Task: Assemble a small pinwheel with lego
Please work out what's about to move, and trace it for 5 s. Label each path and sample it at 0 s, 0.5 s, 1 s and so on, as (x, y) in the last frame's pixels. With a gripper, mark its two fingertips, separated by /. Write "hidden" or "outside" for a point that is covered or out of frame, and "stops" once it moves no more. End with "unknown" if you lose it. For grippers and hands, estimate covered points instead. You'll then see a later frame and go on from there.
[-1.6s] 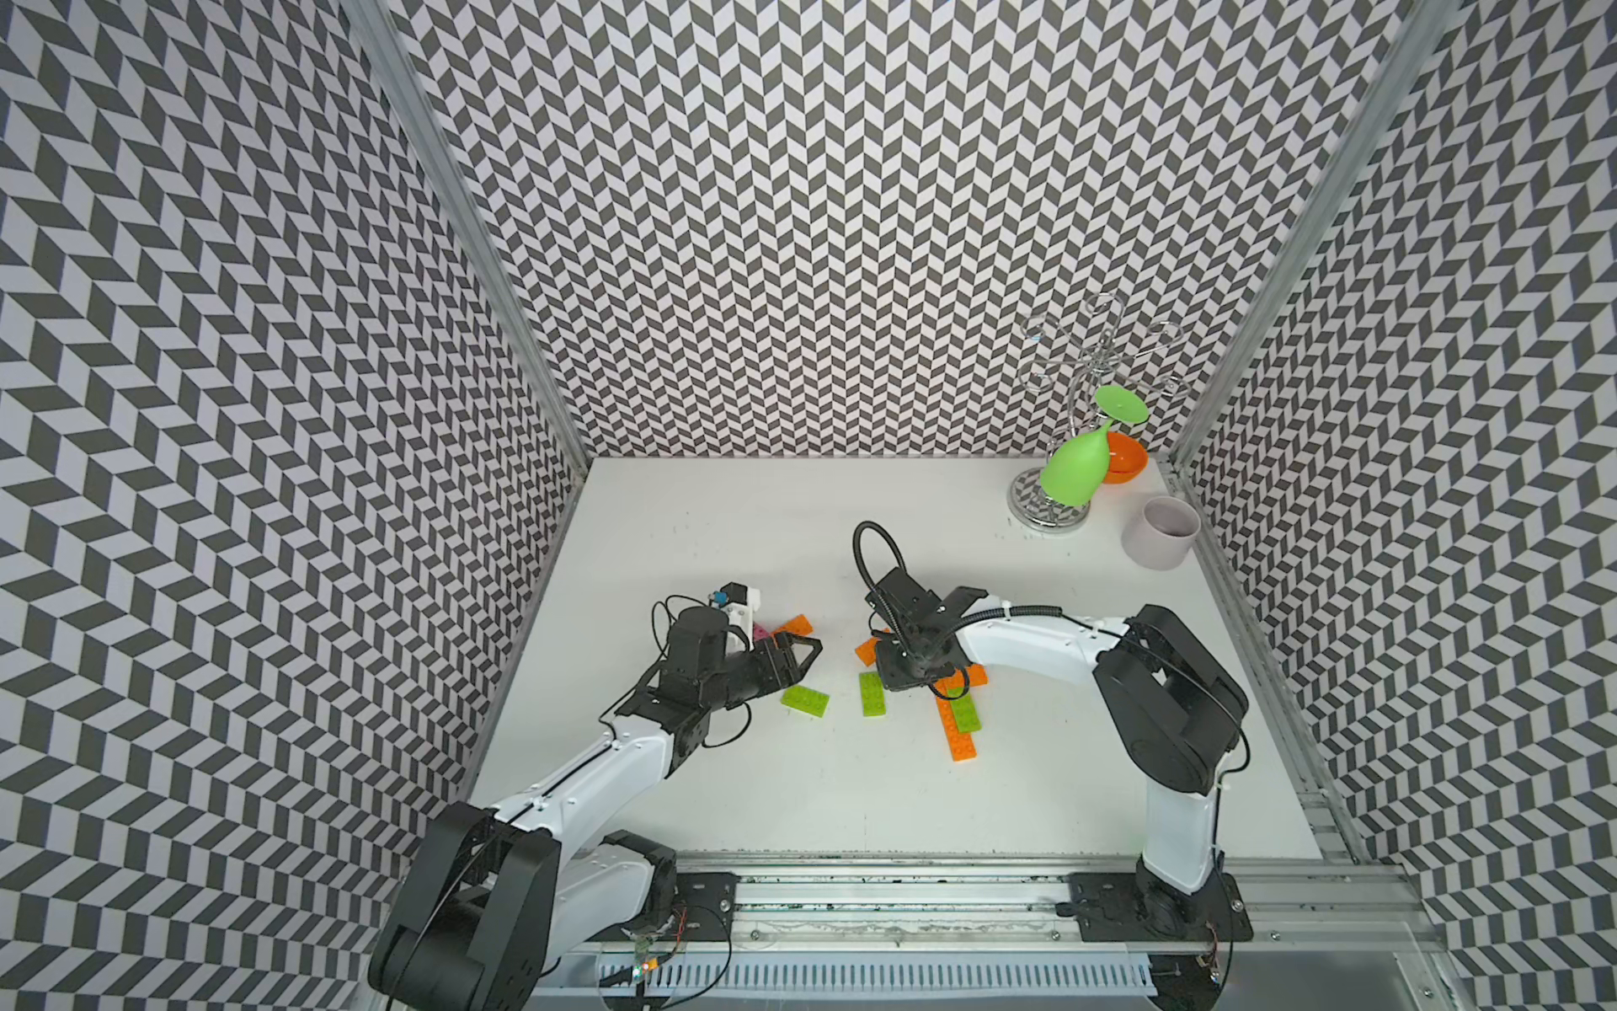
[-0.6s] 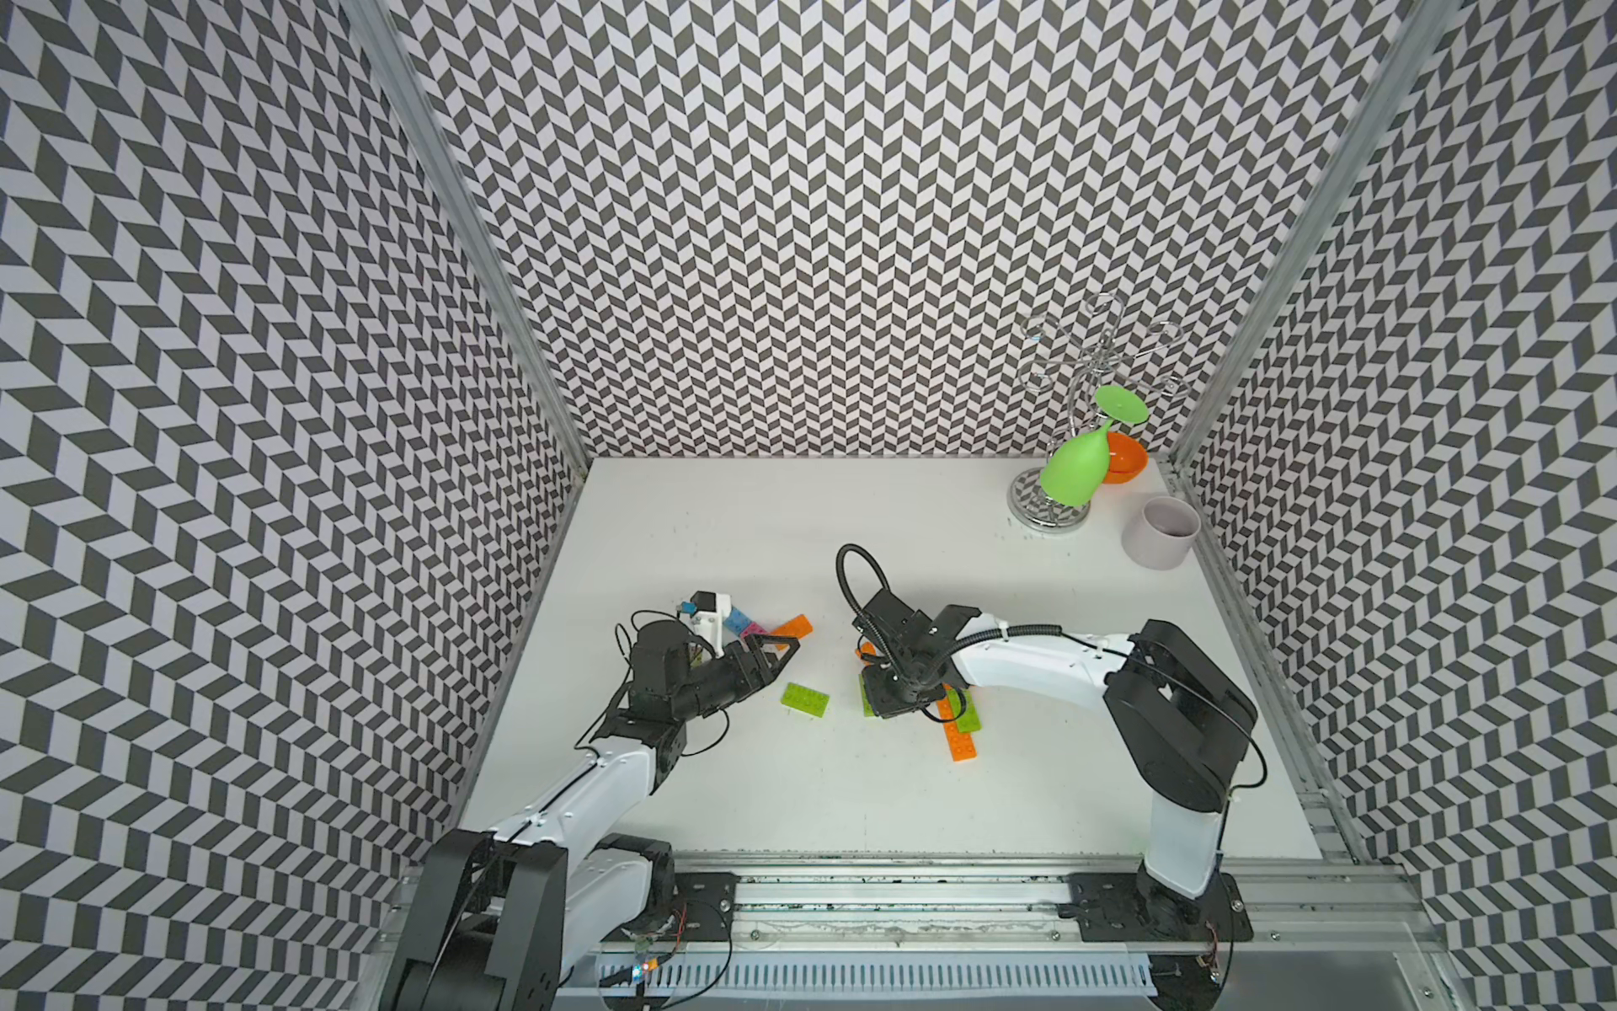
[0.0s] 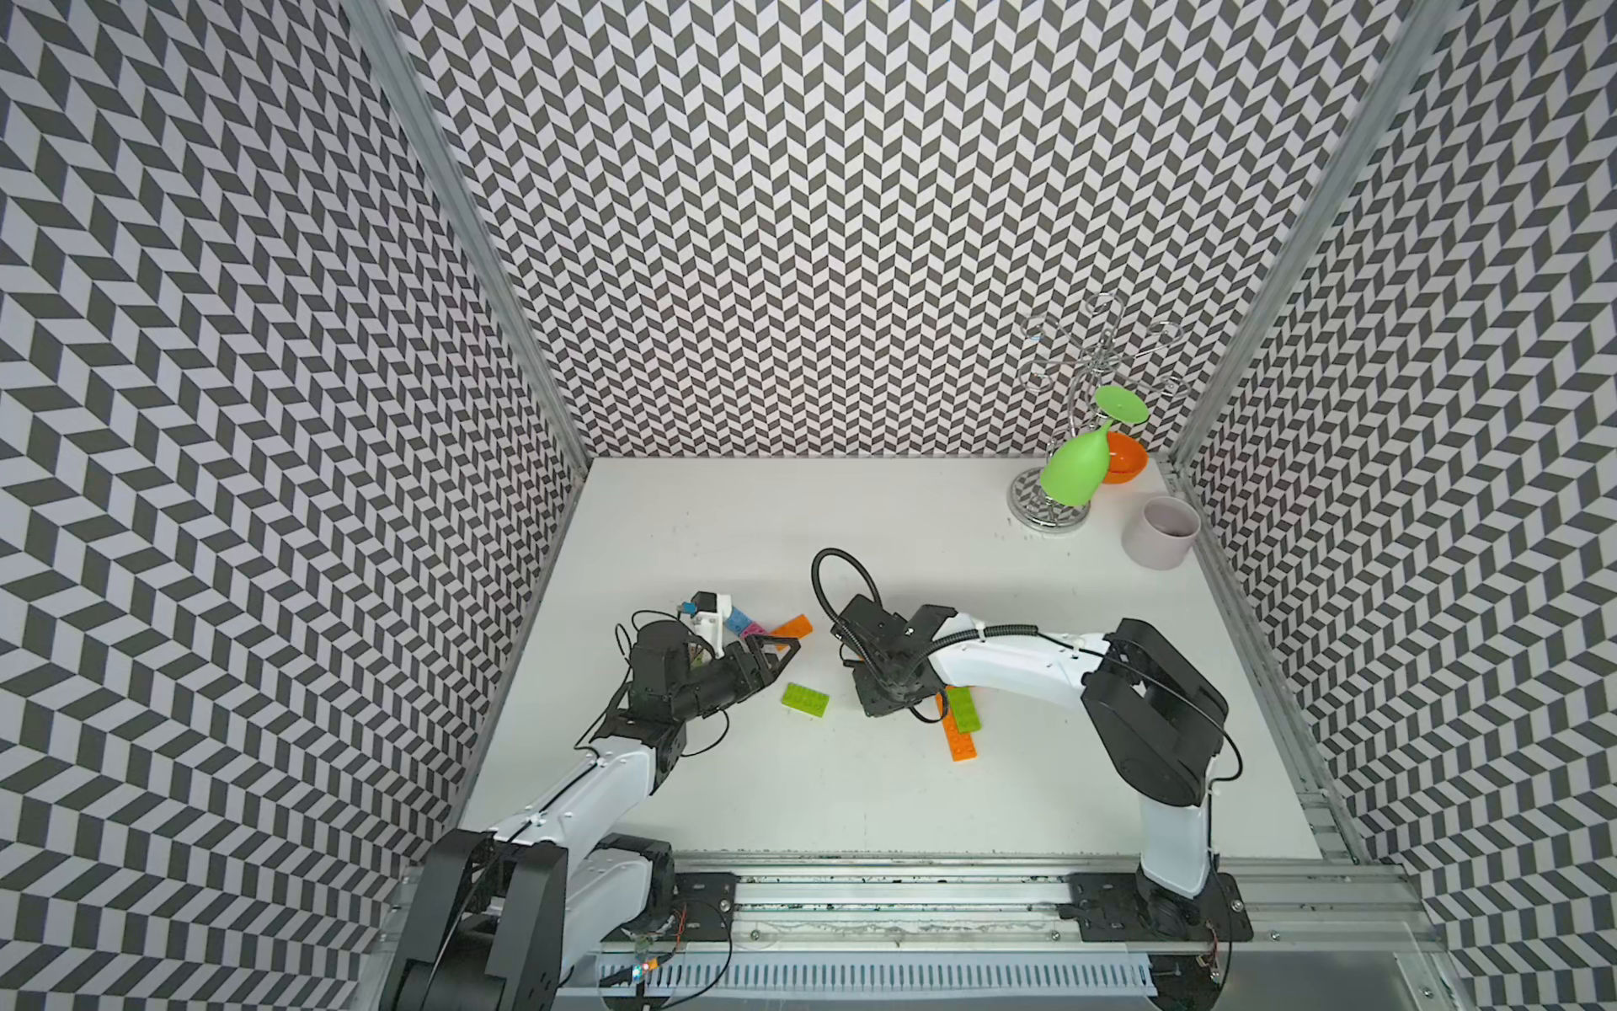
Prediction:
left gripper: (801, 642)/(791, 657) (802, 643)/(794, 659) (809, 647)/(801, 662) (835, 659)/(827, 674) (861, 671)/(853, 686) (864, 672)/(857, 687) (864, 672)/(857, 687) (860, 671)/(852, 686) (854, 662)/(846, 680) (814, 609)/(806, 632) (814, 609)/(806, 632)
right gripper: (862, 703)/(884, 710) (866, 708)/(889, 716) (873, 710)/(896, 718) (895, 697)/(918, 705) (917, 684)/(940, 692) (920, 685)/(942, 693) (917, 688)/(939, 694) (915, 698)/(937, 704) (912, 695)/(935, 700) (867, 642)/(884, 652) (867, 642)/(884, 652)

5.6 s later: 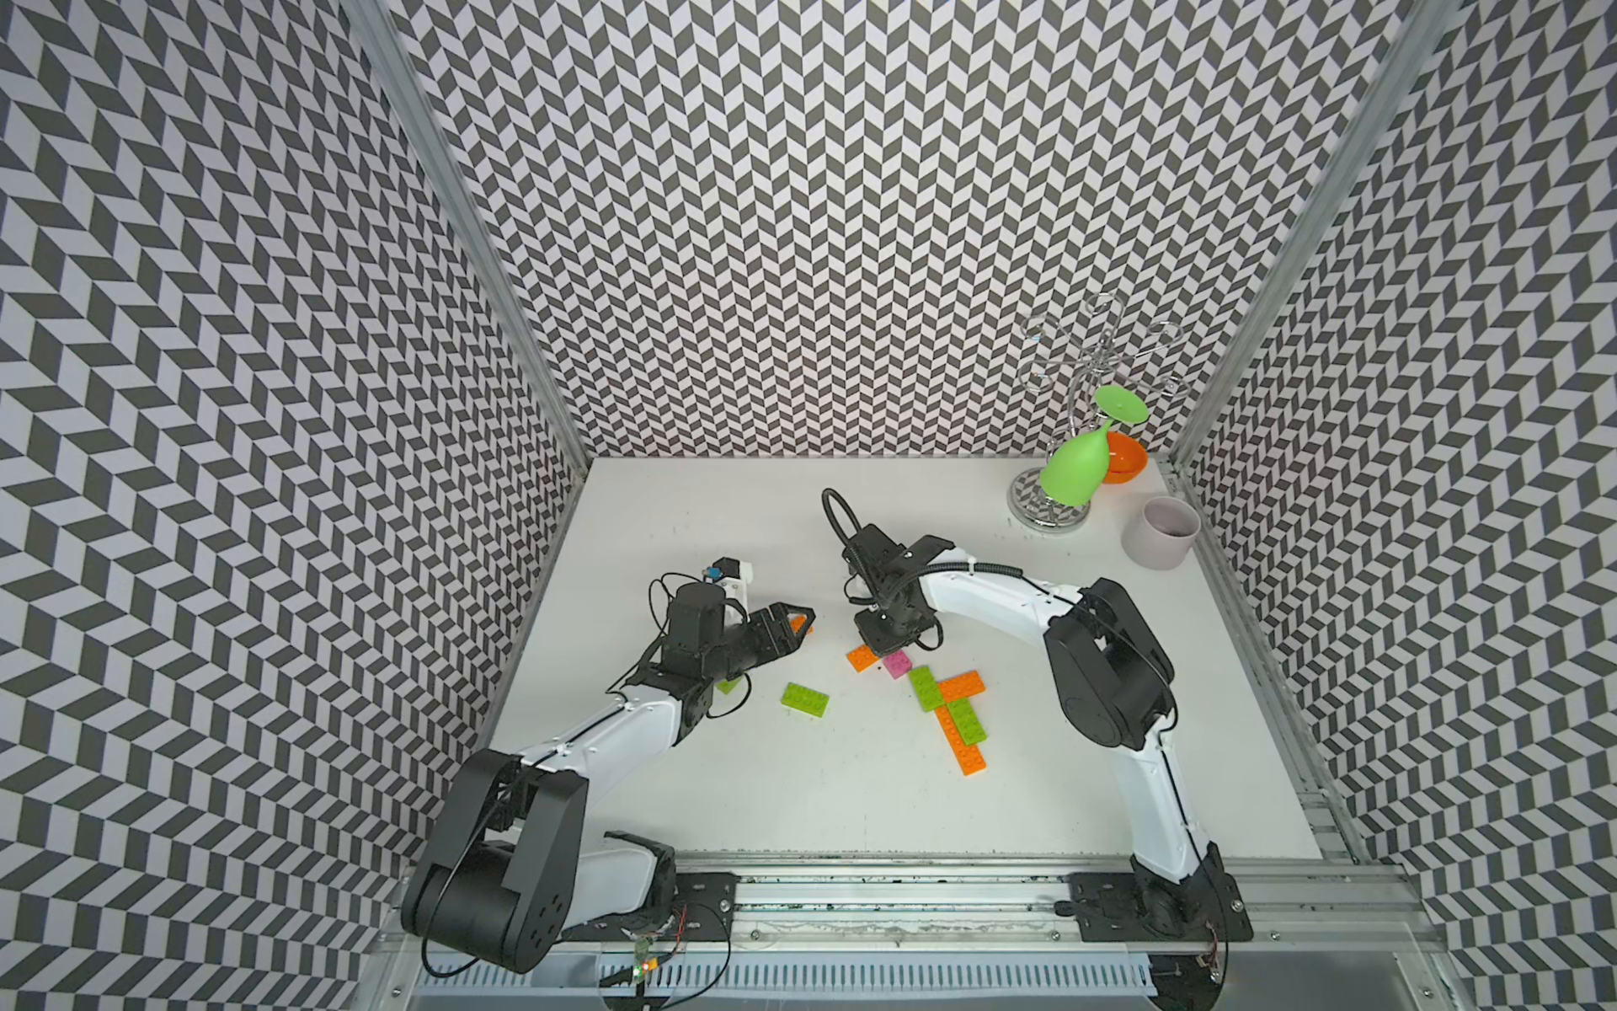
orange lego brick: (867, 655) (867, 655) (867, 658) (870, 662) (889, 672) (907, 682) (931, 686) (956, 690) (990, 675) (1008, 650) (1014, 643)
left gripper: (814, 609)/(806, 632) (814, 609)/(806, 632) (813, 613)/(803, 638) (817, 624)/(806, 649) (844, 659)/(833, 682) (872, 695)/(859, 715) (885, 709)/(873, 729) (899, 722)/(888, 742) (930, 741)/(917, 761) (968, 768)/(955, 789) (991, 766)/(978, 786)
right gripper: (867, 642)/(884, 655) (867, 642)/(884, 655) (864, 645)/(882, 658) (868, 649)/(886, 662) (889, 659)/(905, 675) (910, 670)/(925, 687) (934, 676)/(947, 696) (958, 682)/(970, 704) (995, 662)/(1003, 687) (1018, 637)/(1021, 665) (1027, 631)/(1027, 658)

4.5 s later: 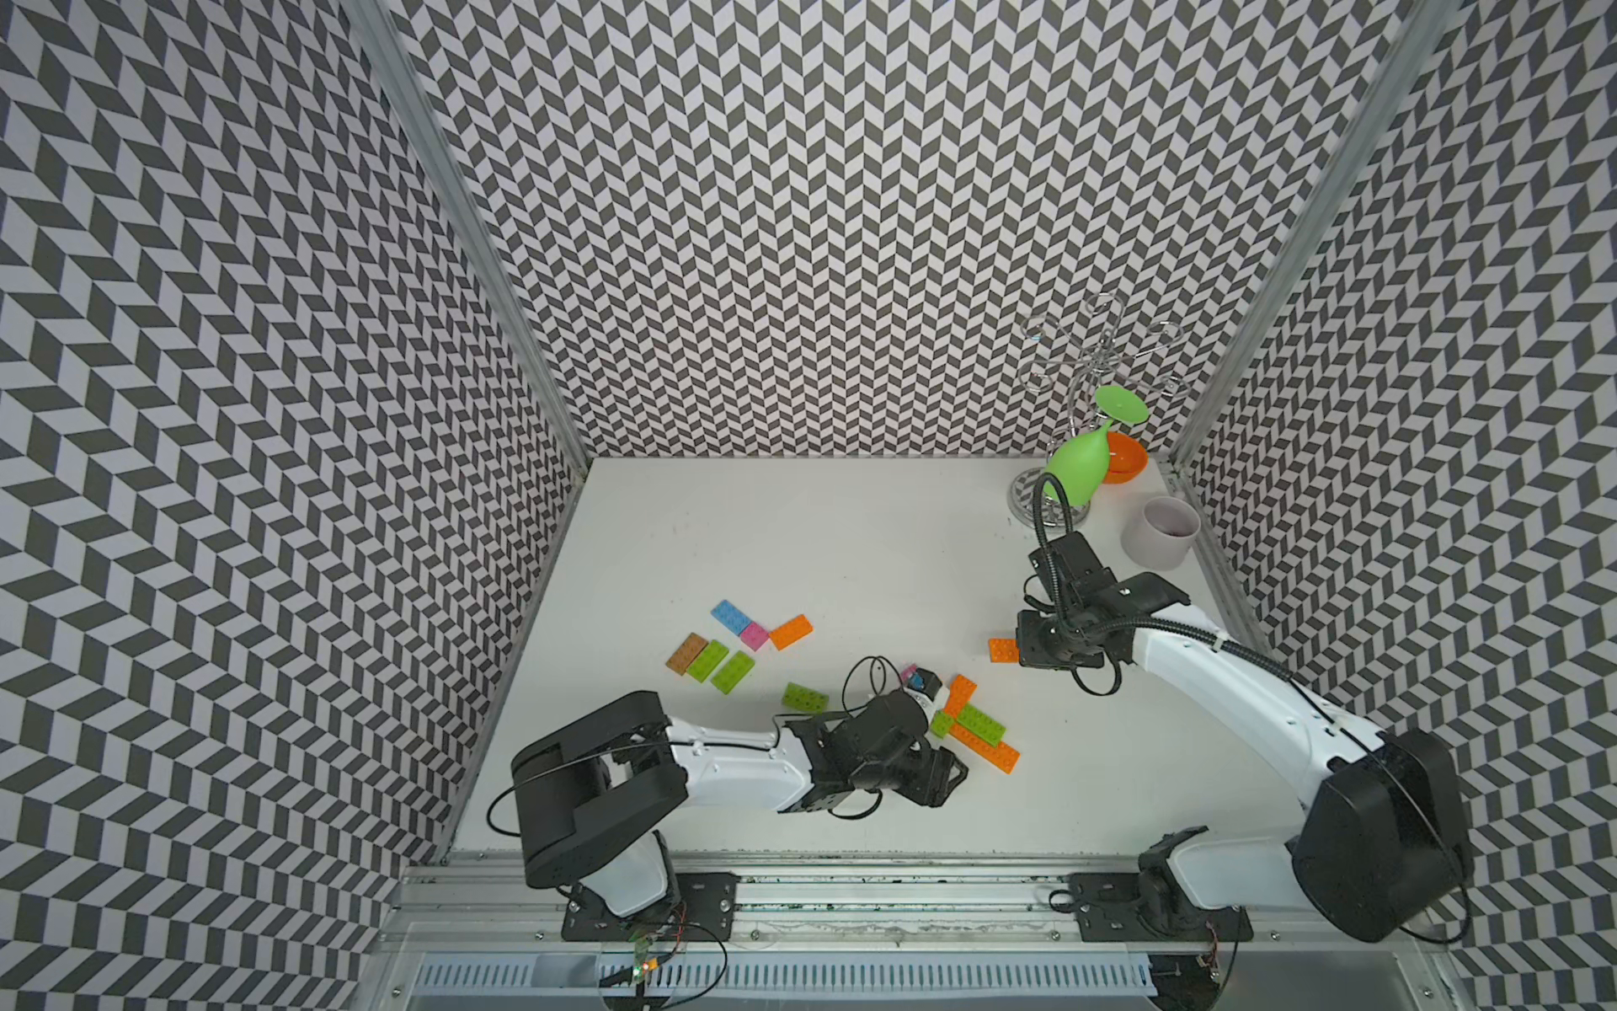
orange lego brick: (1008, 650) (1014, 643) (1016, 642) (1016, 642) (1006, 646) (981, 669) (953, 696) (925, 723) stops
left gripper: (968, 768)/(955, 789) (991, 766)/(978, 786) (989, 758)/(977, 778) (978, 736)/(965, 758) (965, 724)/(953, 747) (928, 704)/(916, 726) (885, 681)/(874, 702) (841, 657)/(831, 677) stops
right gripper: (1018, 637)/(1021, 665) (1027, 631)/(1027, 658) (1028, 629)/(1028, 657) (1028, 629)/(1028, 657) (1020, 633)/(1022, 661) (994, 656)/(998, 684) (965, 683)/(970, 711) (935, 710)/(942, 738) stops

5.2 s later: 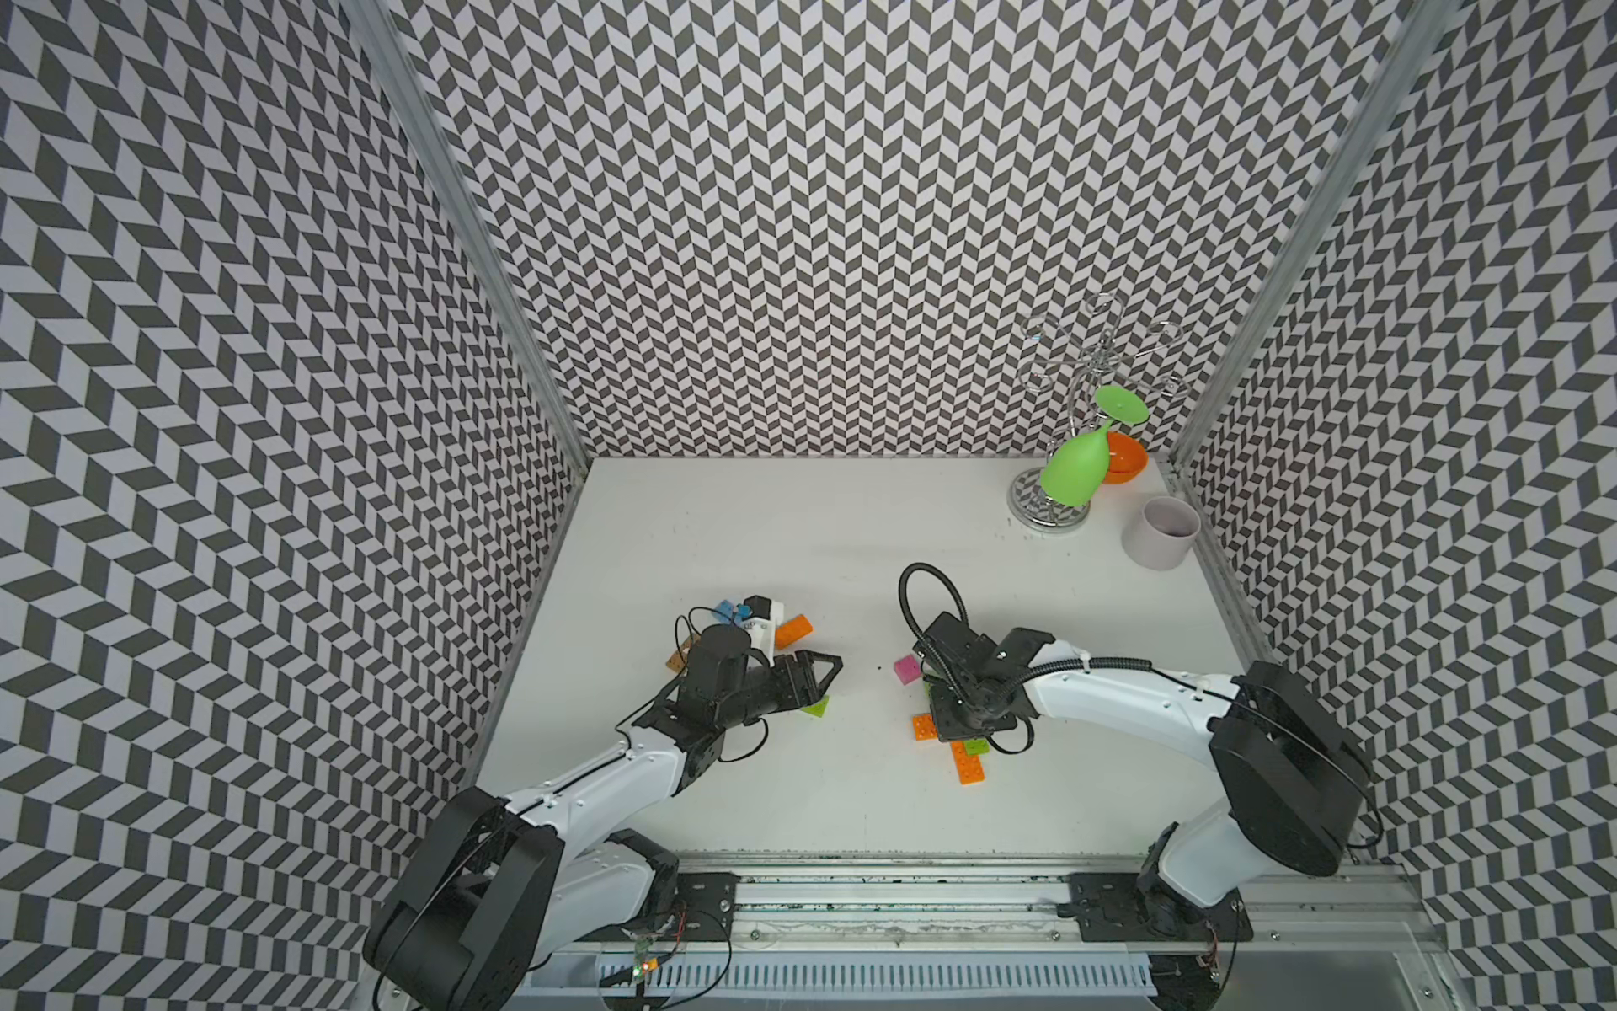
left gripper: (844, 657)/(834, 677) (844, 657)/(834, 677) (844, 657)/(834, 677) (846, 662)/(836, 682) (846, 662)/(836, 682) (836, 642)/(826, 662) (809, 591)/(802, 611) (801, 581)/(791, 602) (805, 582)/(795, 603) (834, 608)/(824, 630) (892, 707)/(882, 728)
right gripper: (935, 713)/(942, 741) (927, 710)/(937, 738) (925, 713)/(937, 738) (927, 723)/(942, 748) (926, 720)/(941, 745) (916, 702)/(932, 723) (892, 662)/(912, 674) (890, 663)/(910, 676) (893, 666)/(914, 678) (907, 672)/(927, 682) (942, 716)/(963, 728)

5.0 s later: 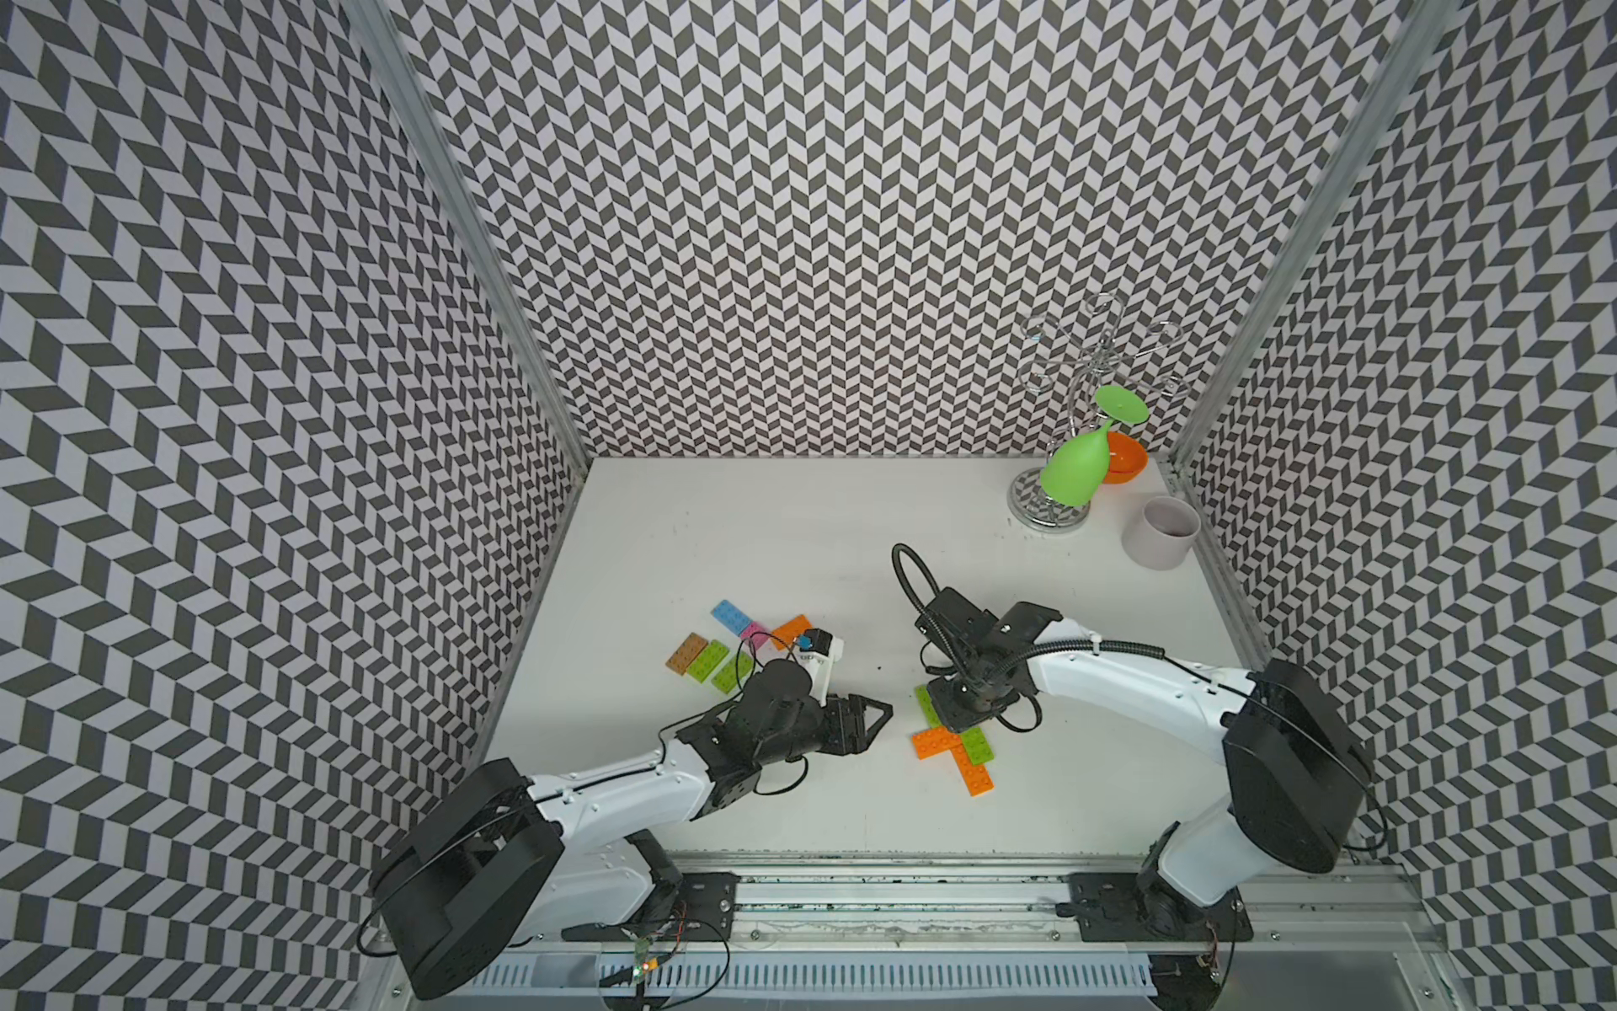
green lego brick: (932, 703) (932, 703) (932, 703) (932, 703) hidden hidden (912, 574) stops
green lego brick: (975, 741) (975, 741) (975, 741) (975, 741) (945, 708) (937, 607) (937, 607) hidden (937, 607) stops
long orange lego brick: (970, 766) (970, 766) (973, 766) (970, 766) (935, 725) (925, 622) stops
orange lego brick: (935, 741) (935, 741) (935, 741) (935, 741) (905, 700) (905, 596) stops
green lego brick: hidden hidden hidden hidden hidden (803, 700) (803, 700) (803, 700) (803, 700) (825, 706) (857, 717)
left gripper: (892, 708)/(882, 728) (892, 703)/(882, 723) (892, 700)/(882, 720) (892, 700)/(882, 720) (864, 665)/(854, 685) (859, 652)/(849, 672) (859, 652)/(849, 672) (827, 634)/(822, 658) (817, 651)/(815, 677) (842, 676)/(838, 704) (884, 677)/(877, 701)
right gripper: (942, 715)/(963, 728) (942, 720)/(963, 733) (942, 720)/(963, 733) (942, 723)/(963, 736) (907, 682)/(930, 693) (905, 584)/(930, 591) (900, 565)/(925, 572) (908, 595)/(926, 614) (927, 630)/(942, 653) (942, 628)/(956, 652) (957, 637)/(969, 664)

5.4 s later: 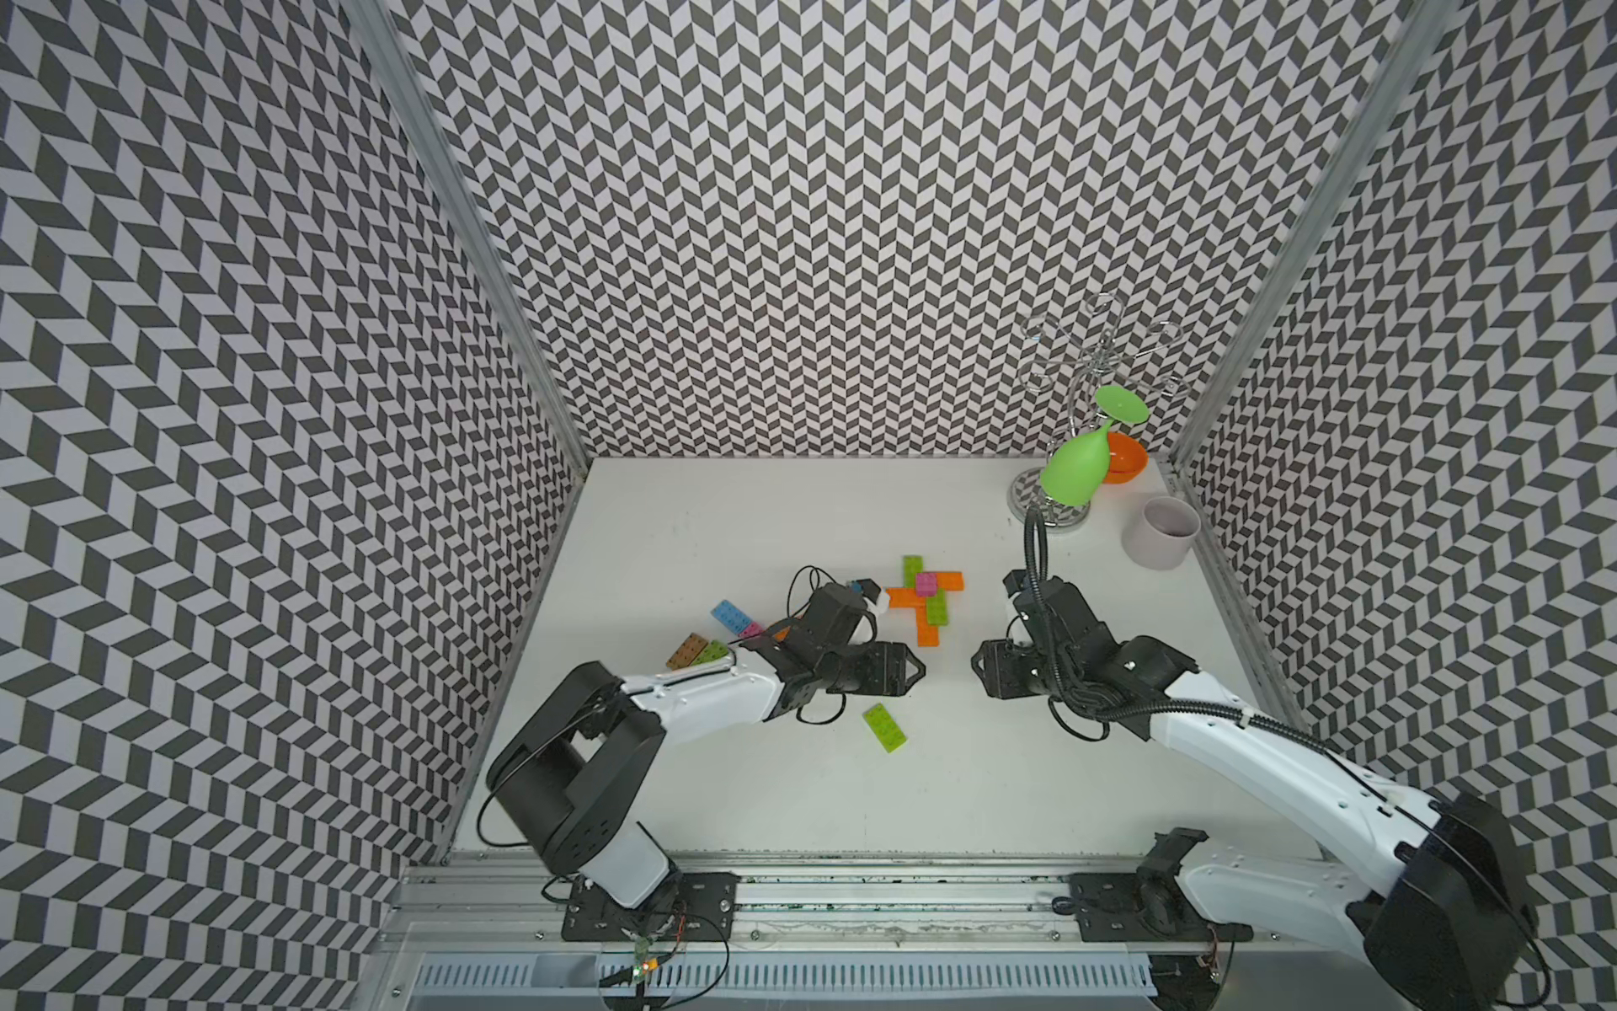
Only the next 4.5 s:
green lego brick: hidden hidden hidden hidden hidden (738, 680) hidden hidden hidden (884, 687)
left gripper: (925, 665)/(915, 685) (791, 639)/(786, 665) (765, 652)/(763, 675) (800, 667)/(797, 690) (851, 697)/(845, 720) (782, 654)/(781, 680) (800, 664)/(797, 691) (834, 673)/(828, 700) (890, 680)/(883, 707) (859, 651)/(854, 680)
right gripper: (970, 660)/(983, 687) (940, 655)/(955, 680) (940, 647)/(958, 672) (946, 645)/(964, 673) (954, 638)/(971, 669) (921, 653)/(947, 684) (930, 645)/(955, 678) (941, 638)/(965, 674) (956, 634)/(976, 671) (928, 673)/(950, 706)

